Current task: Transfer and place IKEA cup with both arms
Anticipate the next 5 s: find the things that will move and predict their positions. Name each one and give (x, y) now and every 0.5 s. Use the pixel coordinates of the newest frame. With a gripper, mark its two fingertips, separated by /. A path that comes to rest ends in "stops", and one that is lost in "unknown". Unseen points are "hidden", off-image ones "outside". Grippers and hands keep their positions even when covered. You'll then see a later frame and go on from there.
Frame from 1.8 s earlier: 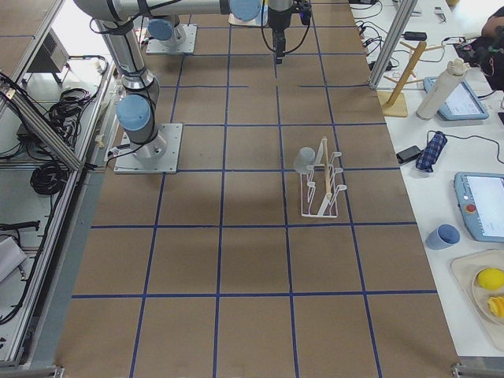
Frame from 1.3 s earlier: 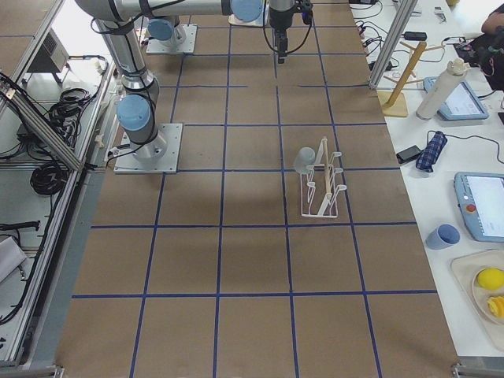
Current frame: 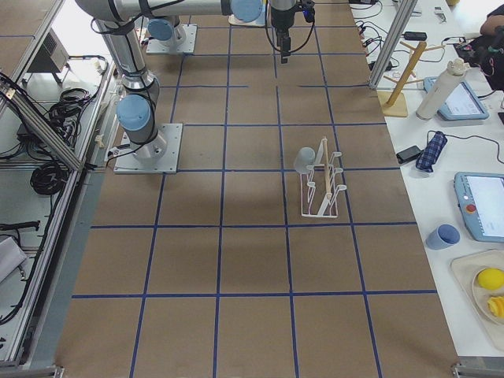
robot's right gripper: (280, 47)/(284, 63) (280, 48)/(284, 63) (280, 48)/(284, 63) (279, 47)/(283, 62) (279, 47)/(283, 63) (279, 47)/(283, 63) (279, 47)/(283, 62) (279, 47)/(283, 62) (279, 47)/(283, 62) (280, 47)/(284, 63) (288, 62)/(290, 79)

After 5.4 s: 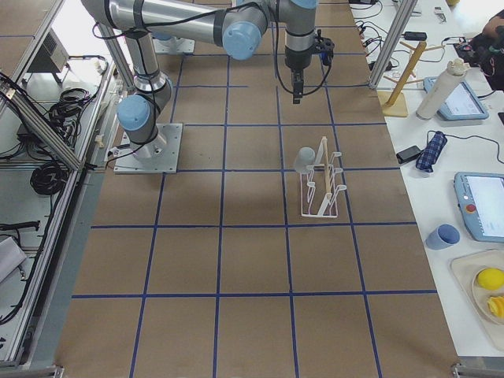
pale grey cup: (305, 160) (305, 160) (305, 160) (305, 160) (306, 159) (306, 158) (306, 148) (298, 117) hidden hidden hidden
robot's left gripper: outside outside outside outside outside outside outside outside outside (272, 11)/outside (267, 25)/(277, 11)
robot's right gripper: (297, 89)/(298, 108) (302, 123)/(303, 143) (305, 140)/(306, 159) (305, 145)/(305, 164) (306, 147)/(306, 164) (308, 148)/(308, 161) (307, 134)/(308, 147) (299, 106)/(299, 121) (291, 67)/(288, 84) (289, 27)/(285, 44) (288, 6)/(283, 23)

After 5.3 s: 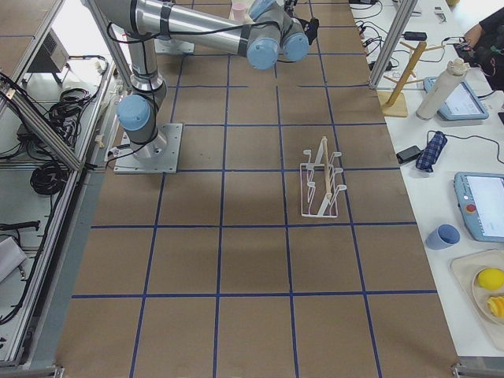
robot's left gripper: (269, 25)/(279, 8) (272, 26)/(283, 7) (271, 25)/(282, 5) (268, 24)/(279, 4) (272, 20)/(278, 6) (275, 14)/(276, 12) (275, 12)/(276, 11) (275, 10)/(275, 9) (264, 14)/(264, 14) outside outside
robot's right gripper: (286, 3)/(281, 20) outside/(276, 14) outside/(274, 13) outside/(275, 14) outside/(275, 14) outside/(275, 14) outside/(276, 17) (290, 12)/(283, 37) (281, 39)/(275, 64) (273, 64)/(271, 84) (272, 54)/(274, 69)

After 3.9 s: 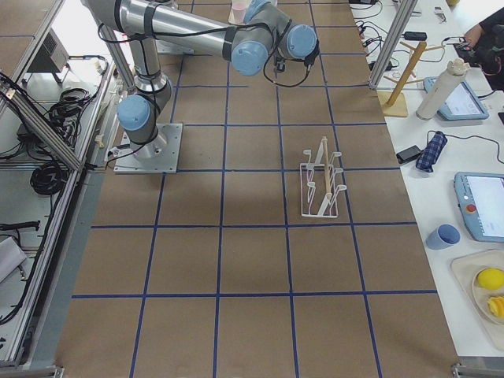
robot's left gripper: (267, 14)/(267, 14) (255, 1)/(255, 1) outside outside outside outside outside outside outside outside outside
robot's right gripper: (283, 33)/(277, 58) (274, 61)/(271, 83) (273, 58)/(274, 73) (274, 41)/(276, 56) stops

